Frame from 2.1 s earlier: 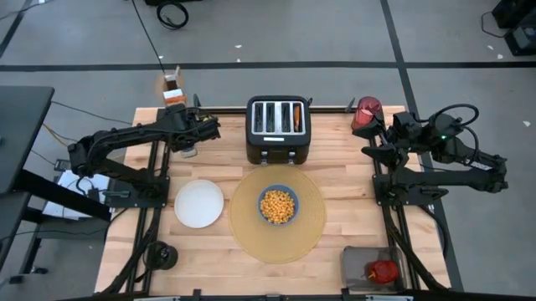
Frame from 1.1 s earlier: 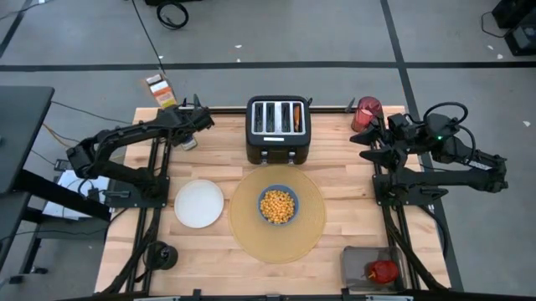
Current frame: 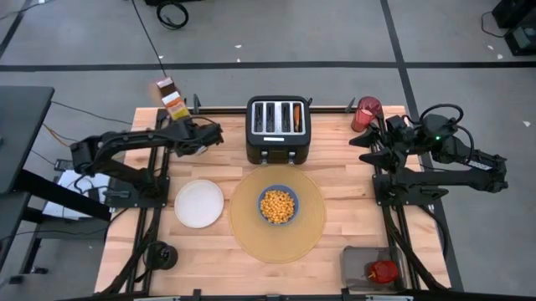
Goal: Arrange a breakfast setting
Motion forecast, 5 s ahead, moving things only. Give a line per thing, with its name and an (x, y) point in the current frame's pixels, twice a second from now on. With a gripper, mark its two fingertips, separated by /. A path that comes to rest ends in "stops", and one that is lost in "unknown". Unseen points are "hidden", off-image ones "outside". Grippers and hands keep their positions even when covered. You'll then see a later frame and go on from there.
robot's left gripper: (186, 136)/(201, 131) (182, 126)/(196, 122) (183, 130)/(197, 126) (182, 132)/(193, 129) (182, 127)/(197, 122) (190, 134)/(205, 130) (184, 142)/(199, 138) (184, 144)/(199, 140) (184, 139)/(195, 134) (185, 144)/(201, 138) (202, 163)/(220, 162)

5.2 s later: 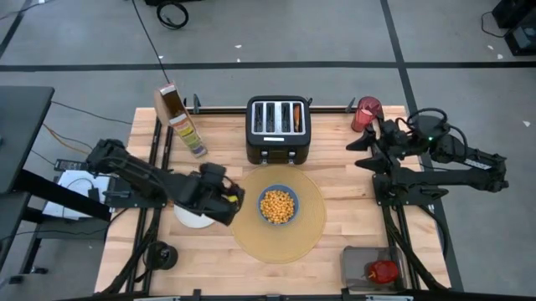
white plate: (198, 203) (198, 203) (198, 203) (198, 203) (206, 211) (217, 223) (229, 236) (236, 241) (240, 242) stops
robot's left gripper: (221, 178)/(238, 184) (216, 225)/(230, 237) (212, 227)/(219, 244) (201, 222)/(205, 235) (202, 224)/(203, 228) (203, 228)/(203, 228) (209, 250)/(209, 251) (222, 256)/(221, 257) (225, 258)/(223, 259) (228, 257)/(223, 263) (223, 232)/(221, 242)
robot's right gripper: (352, 163)/(344, 149) (363, 174)/(348, 159) (345, 192)/(334, 174) (325, 197)/(318, 180) (321, 195)/(315, 177) (321, 191)/(315, 173) (320, 190)/(316, 172) (319, 187)/(316, 169) (319, 187)/(316, 169) (319, 190)/(318, 171) (303, 147)/(314, 134)

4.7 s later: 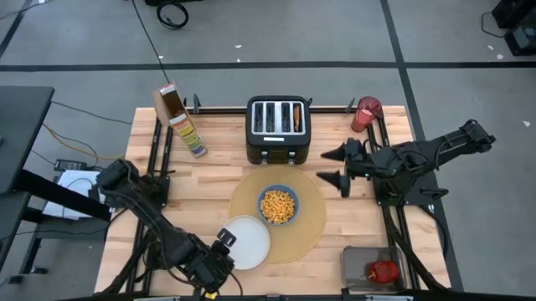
slice of bread: (296, 118) (296, 118) hidden hidden (299, 118) (300, 128) (301, 141) (302, 158) (302, 164) (296, 162) (288, 161)
robot's left gripper: (227, 256)/(222, 264) (223, 212)/(226, 222) (241, 199)/(246, 208) (244, 192)/(249, 202) (241, 182)/(246, 192) (244, 161)/(250, 170) (239, 145)/(242, 154) (270, 144)/(270, 166) (288, 159)/(286, 183) (288, 163)/(285, 185) (286, 173)/(285, 178)
robot's right gripper: (315, 172)/(319, 155) (294, 126)/(307, 119) (293, 116)/(301, 114) (292, 115)/(298, 113) (296, 110)/(298, 110) (310, 88)/(313, 88) (306, 127)/(305, 125) (323, 155)/(320, 152) (314, 163)/(311, 160) (309, 159)/(307, 155) (299, 160)/(295, 153)

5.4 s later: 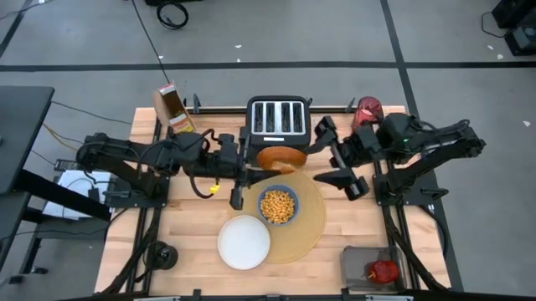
slice of bread: (281, 160) (244, 206) (235, 233) (239, 239) (241, 240) (243, 240) (245, 240) hidden hidden hidden hidden
robot's left gripper: (281, 166)/(281, 172) (231, 210)/(231, 214) (226, 226)/(225, 230) (238, 233)/(237, 235) (238, 233)/(237, 235) (235, 236)/(232, 241) (233, 234)/(227, 242) (258, 229)/(258, 240) (252, 231)/(253, 242) (252, 238)/(253, 248) (245, 246)/(247, 257)
robot's right gripper: (314, 176)/(302, 153) (330, 164)/(325, 141) (321, 154)/(320, 132) (316, 156)/(315, 135) (315, 161)/(313, 140) (316, 172)/(311, 151) (305, 192)/(300, 172) (315, 201)/(312, 183) (320, 210)/(316, 192) stops

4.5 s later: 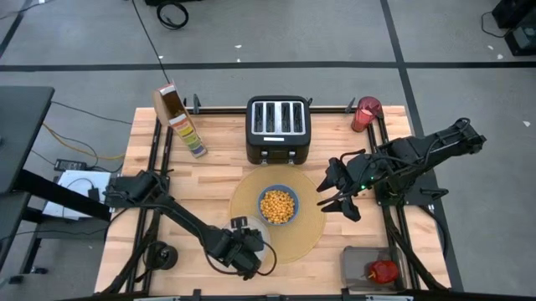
robot's left gripper: (252, 238)/(253, 248) (245, 246)/(247, 257) (254, 233)/(257, 244) (248, 236)/(250, 247) (248, 233)/(252, 249) (245, 230)/(250, 245) (240, 226)/(246, 242) (241, 229)/(248, 244) (240, 230)/(249, 247) (237, 230)/(247, 245) (236, 226)/(245, 242)

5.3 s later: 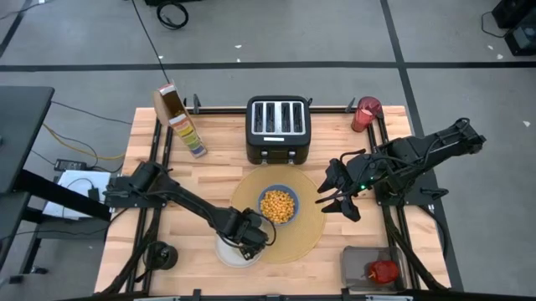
robot's left gripper: (238, 228)/(248, 244) (238, 229)/(246, 241) (233, 227)/(238, 236) (230, 230)/(235, 239) (233, 233)/(239, 242) (231, 233)/(238, 244) (240, 223)/(246, 235) (273, 213)/(277, 228) (270, 212)/(273, 227) (272, 207)/(276, 222) (273, 210)/(278, 224)
robot's right gripper: (321, 212)/(318, 194) (321, 212)/(318, 194) (321, 213)/(318, 195) (322, 214)/(319, 197) (322, 215)/(319, 197) (322, 215)/(319, 197) (326, 215)/(326, 197) (378, 277)/(377, 258) (394, 290)/(385, 264) (388, 289)/(381, 264) (388, 283)/(380, 262)

